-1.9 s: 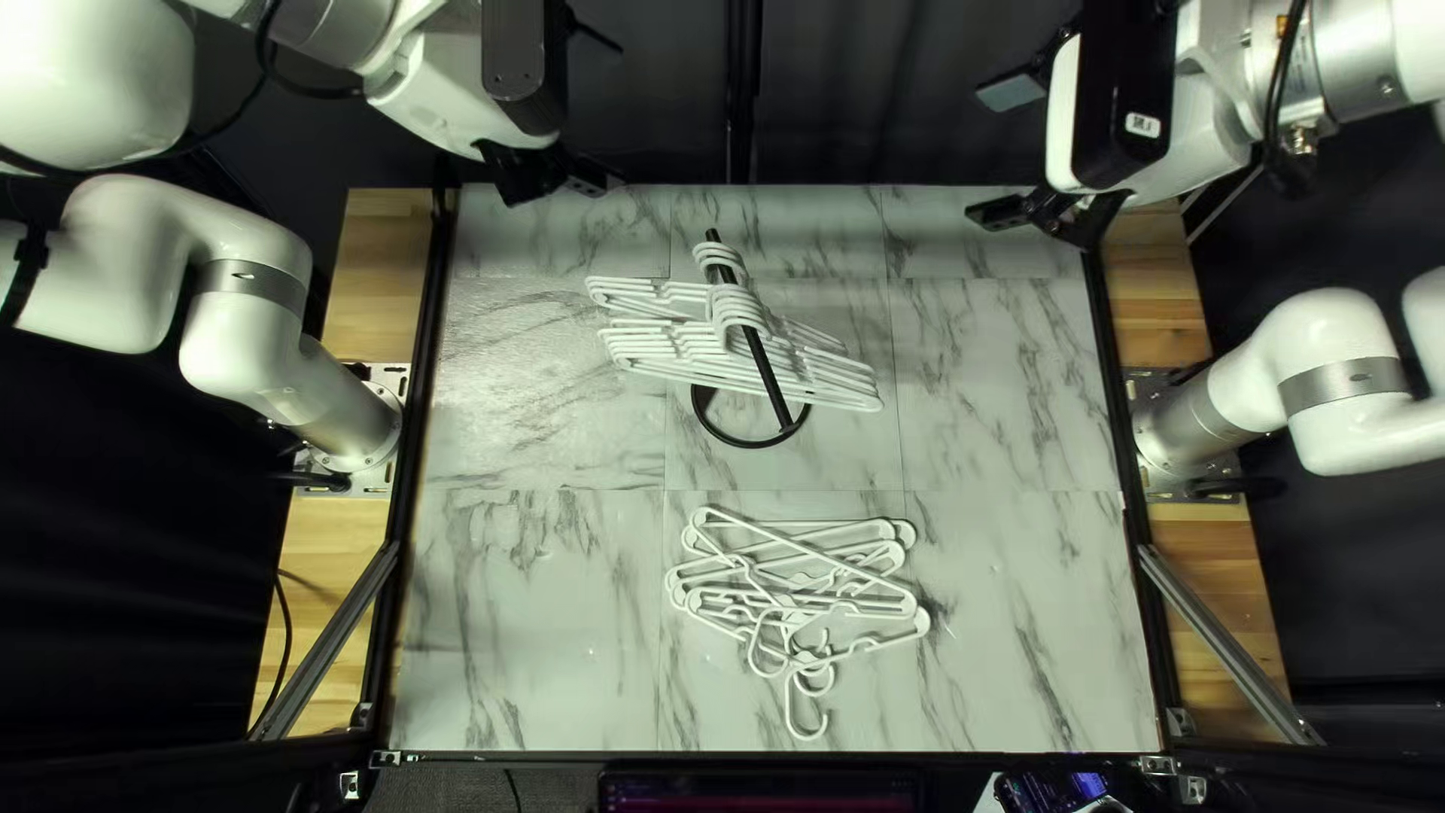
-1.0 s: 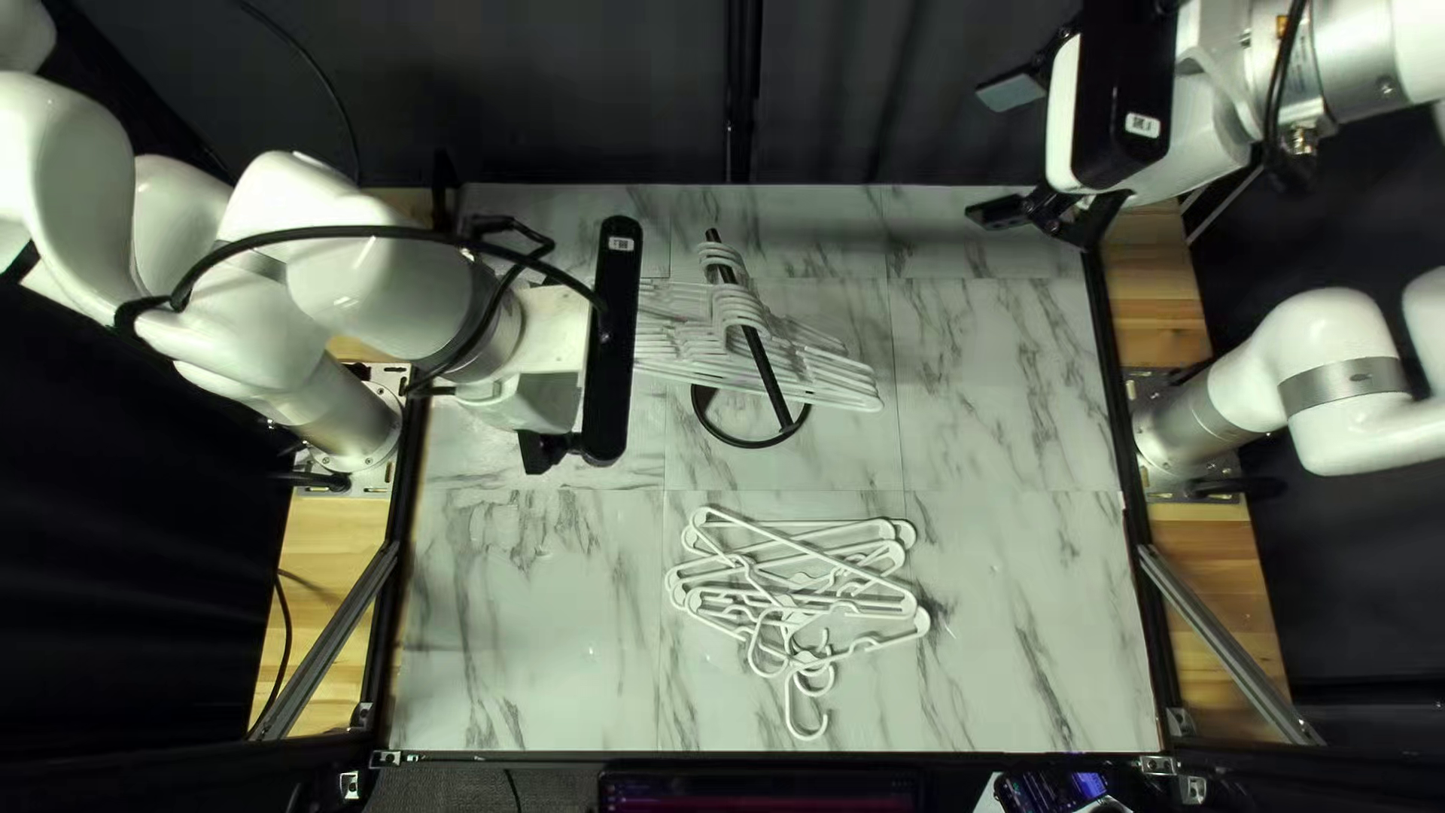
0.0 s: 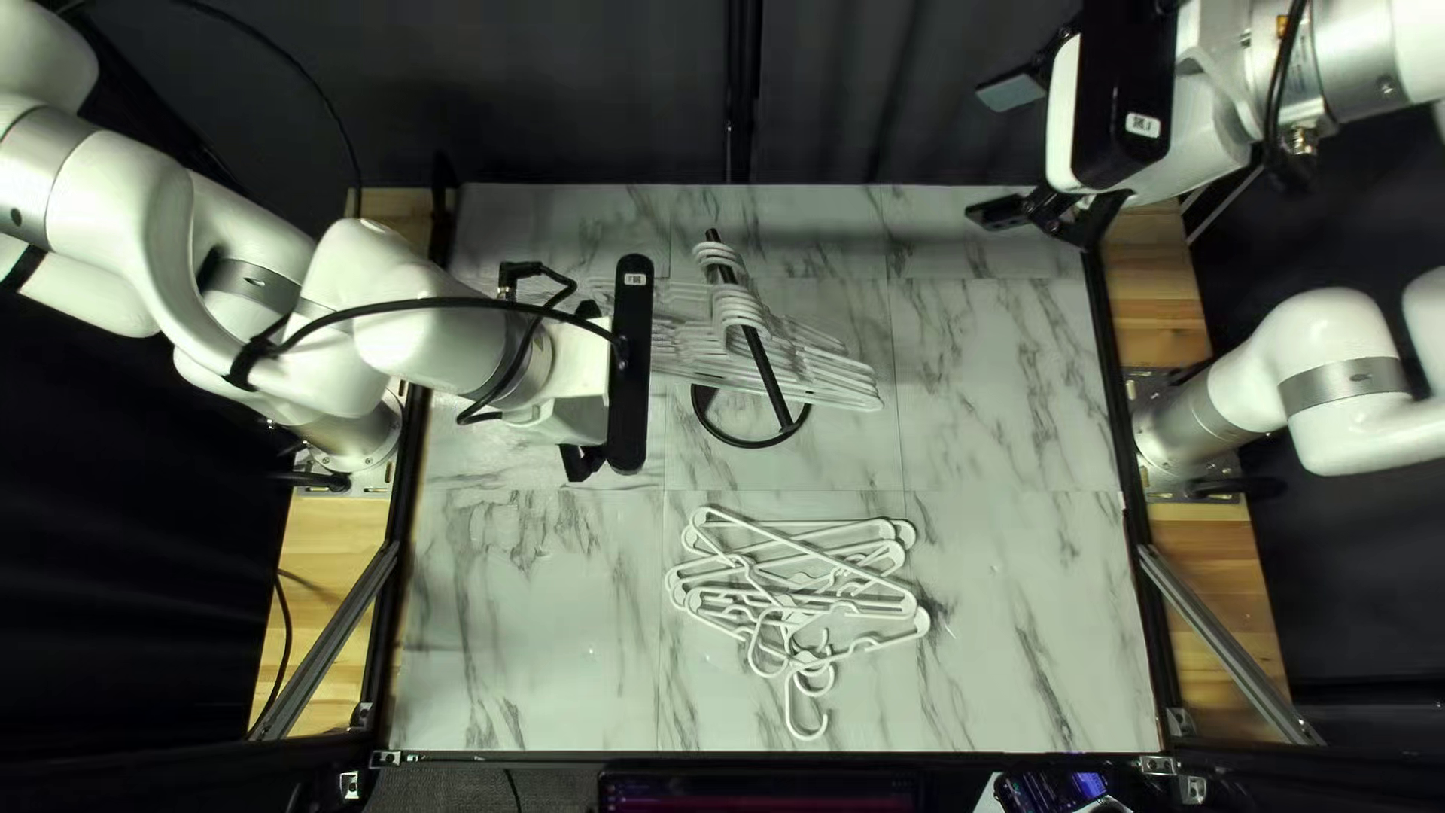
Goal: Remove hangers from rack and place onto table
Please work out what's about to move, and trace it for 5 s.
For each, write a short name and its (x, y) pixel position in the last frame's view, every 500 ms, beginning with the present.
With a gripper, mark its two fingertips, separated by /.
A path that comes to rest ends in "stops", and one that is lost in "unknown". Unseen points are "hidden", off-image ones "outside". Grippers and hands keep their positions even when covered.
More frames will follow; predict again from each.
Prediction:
left gripper: (612, 461)/(619, 355) (624, 442)/(630, 339) (629, 439)/(634, 335) (625, 447)/(633, 343) (626, 463)/(635, 357) (630, 462)/(639, 356) (634, 449)/(639, 345) (633, 443)/(636, 339) (634, 433)/(636, 330) (632, 428)/(638, 328) (632, 421)/(637, 347)

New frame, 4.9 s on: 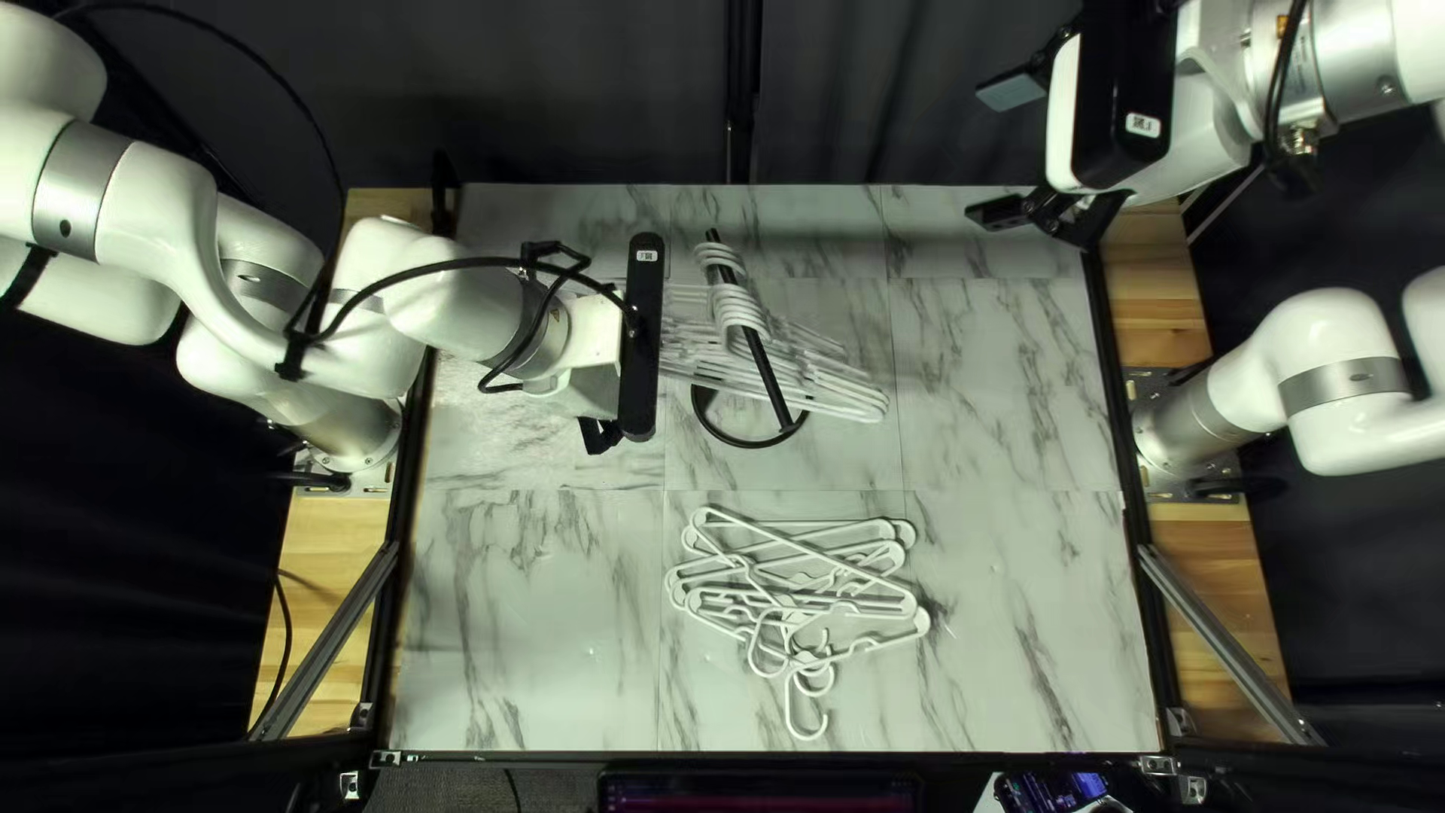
white plastic hanger: (750, 379) (759, 378) (756, 411) (754, 444) (746, 477) (743, 500) (749, 557) (757, 585) (765, 587) stops
left gripper: (630, 431)/(637, 337) (637, 392)/(639, 379) (638, 427)/(639, 415) (639, 462)/(639, 451) (637, 497)/(636, 485) (639, 520)/(637, 509) (656, 565)/(652, 554) (671, 589)/(666, 579) (683, 594)/(676, 585) (699, 592)/(691, 583) (706, 587)/(697, 579)

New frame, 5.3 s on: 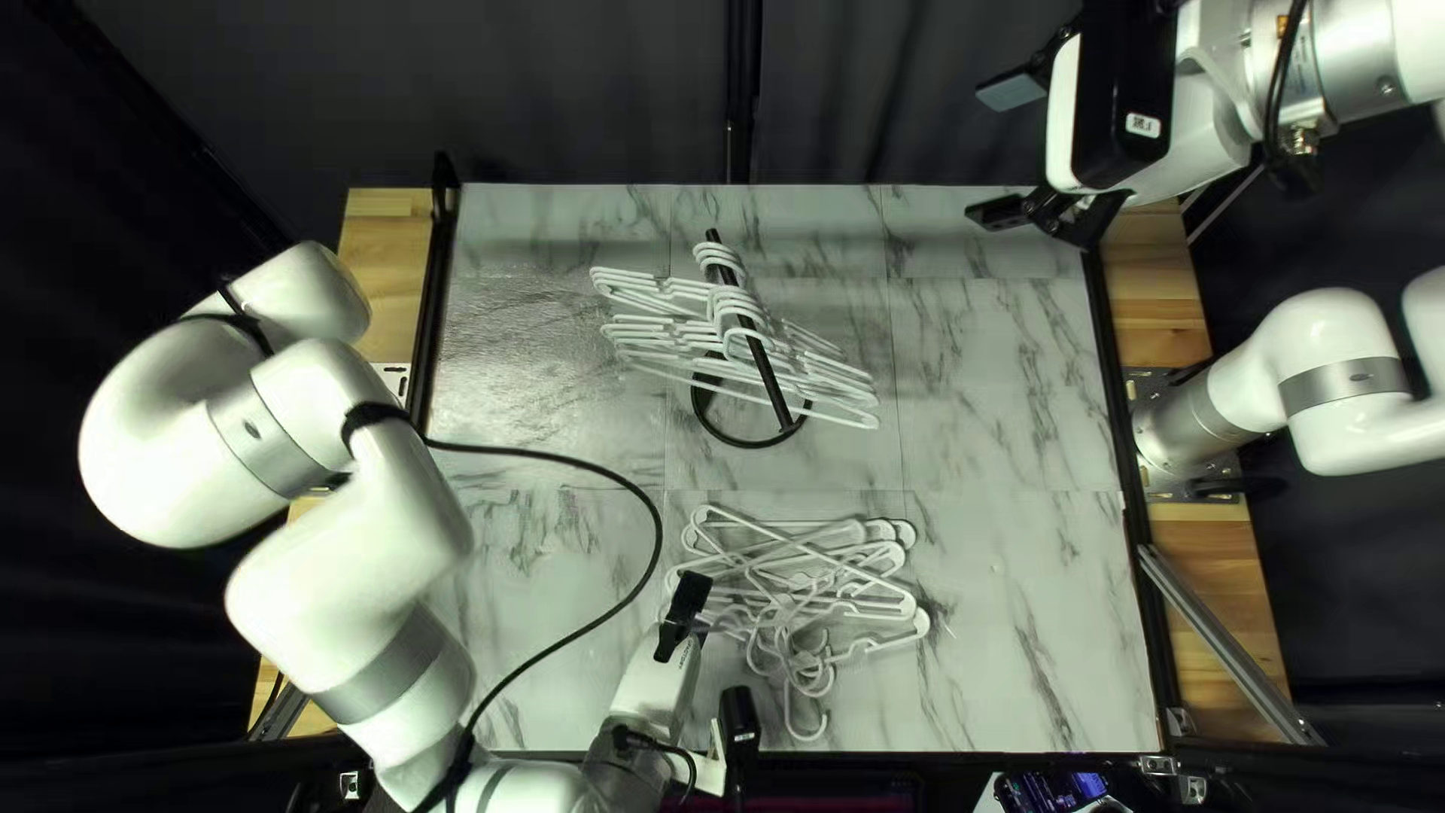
left gripper: (702, 580)/(693, 574) (709, 570)/(702, 558) (714, 585)/(707, 569) (672, 629)/(656, 539) (616, 481)/(620, 343) (597, 301)/(615, 162) (557, 225)/(571, 85) (498, 139)/(503, 7) (506, 153)/(513, 24) (521, 174)/(528, 44) (568, 205)/(576, 77)

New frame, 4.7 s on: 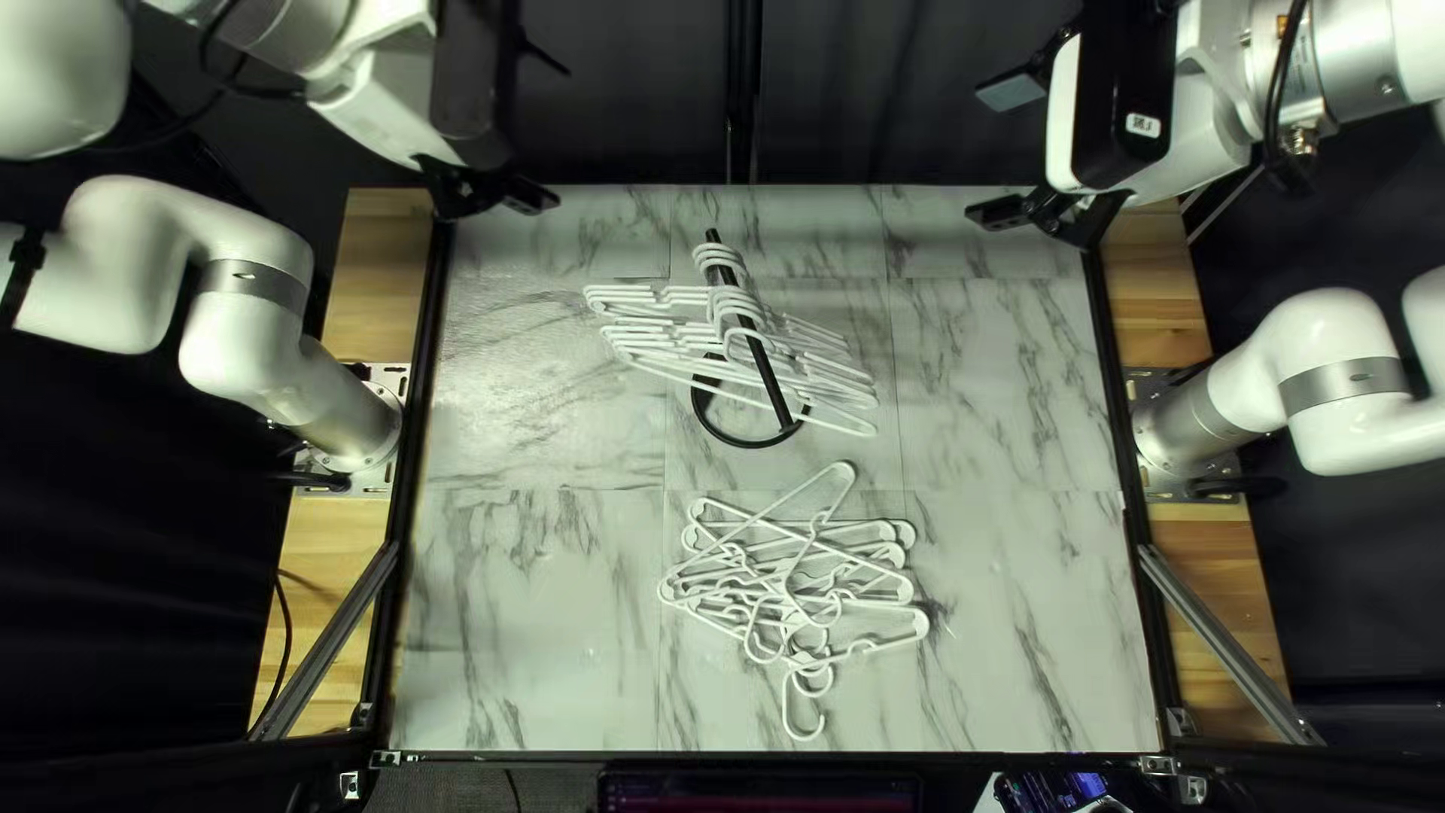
left gripper: (560, 201)/(569, 72) (575, 208)/(582, 81) (589, 208)/(594, 84) stops
right gripper: (969, 215)/(980, 95) (969, 215)/(980, 95) (969, 215)/(980, 95) (967, 216)/(978, 96) (944, 264)/(960, 148) (887, 383)/(914, 276) (831, 501)/(869, 404) (840, 497)/(876, 400) (844, 483)/(878, 388) (846, 454)/(867, 397) (848, 425)/(856, 405)

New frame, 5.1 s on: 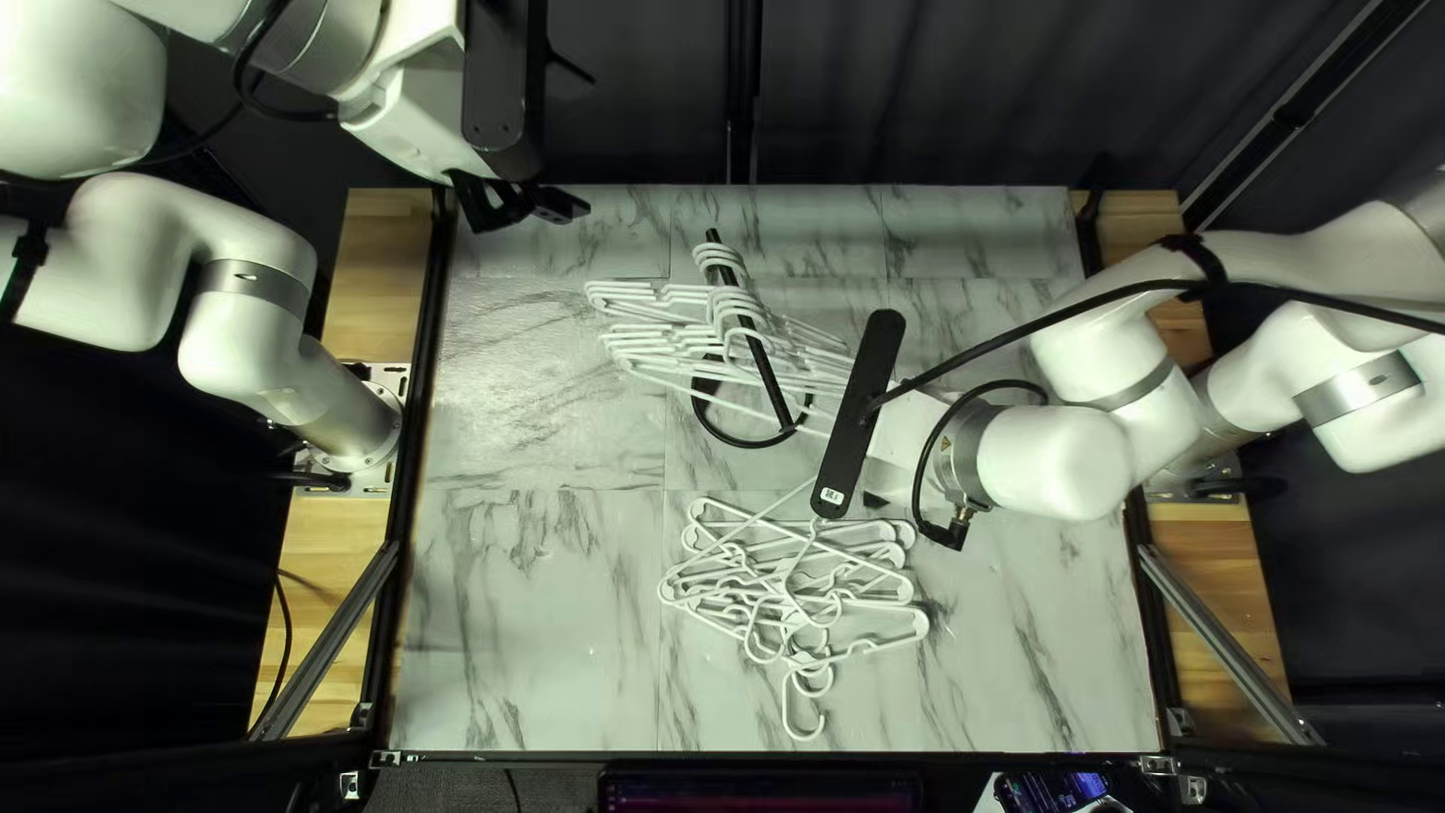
white plastic hanger: (754, 384) (746, 422) (748, 514) (755, 596) (759, 582) (764, 573) (773, 571) (779, 570) (775, 570) stops
right gripper: (849, 418)/(853, 406) (857, 459)/(861, 447) (864, 528)/(867, 516) (869, 583)/(870, 570) (868, 572)/(871, 560) (868, 565)/(874, 554) (872, 565)/(879, 555) (874, 565)/(883, 556) (872, 564)/(881, 555) stops

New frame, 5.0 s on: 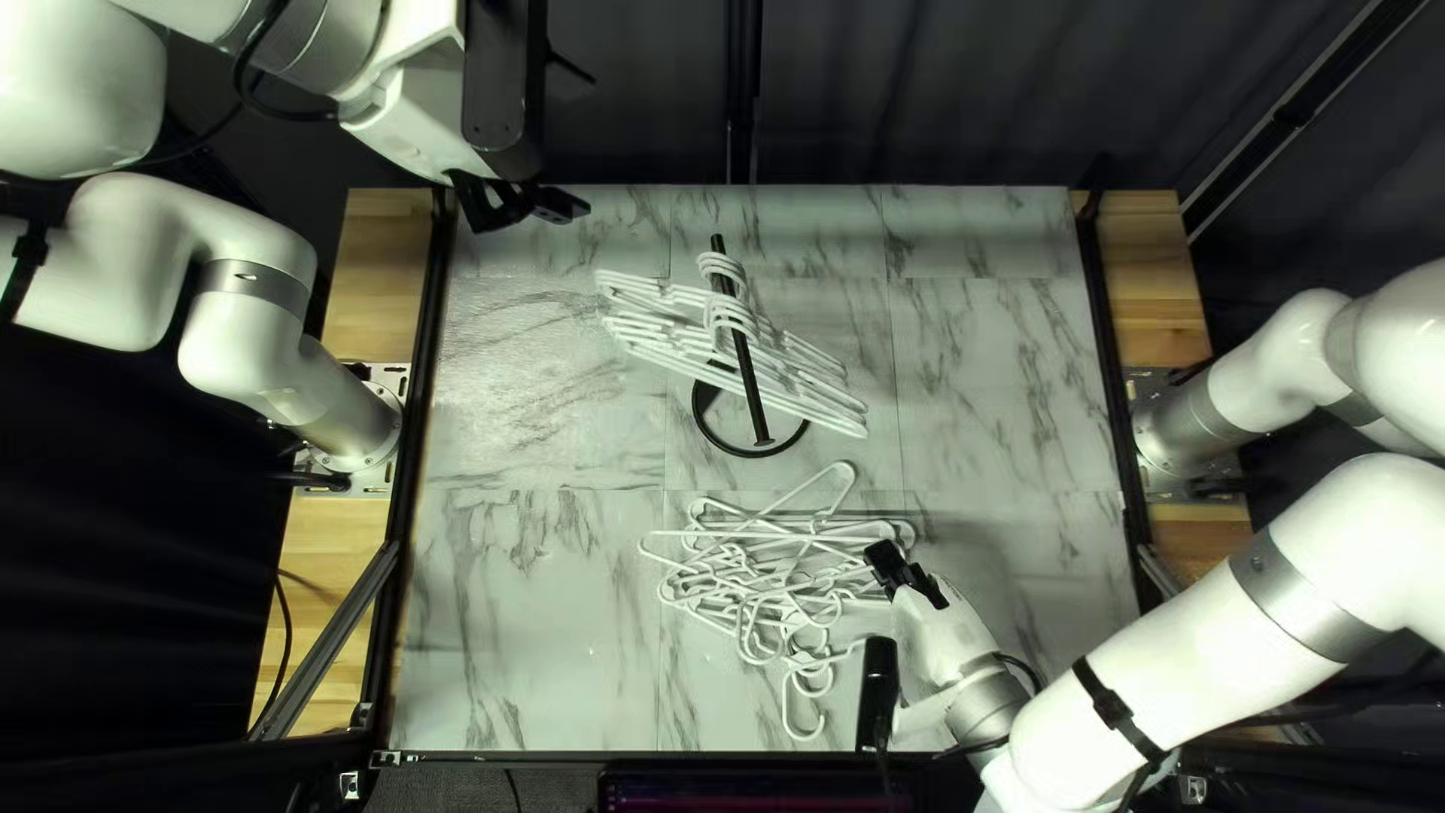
white plastic hanger: (770, 556) (770, 556) (770, 556) (770, 556) (770, 556) (770, 555) (770, 554) (770, 530) (770, 517) stops
white plastic hanger: (765, 565) (766, 560) (776, 562) (789, 557) (806, 544) (817, 541) (811, 536) (807, 504) (806, 488) stops
right gripper: (871, 553)/(881, 544) (872, 556)/(883, 549) (877, 560)/(889, 552) (883, 559)/(894, 550) (889, 550)/(898, 541) (888, 555)/(898, 539) (897, 608)/(908, 532) (922, 583)/(929, 491) (991, 482)/(991, 379) (1046, 395)/(1030, 289) (1106, 282)/(1075, 178)

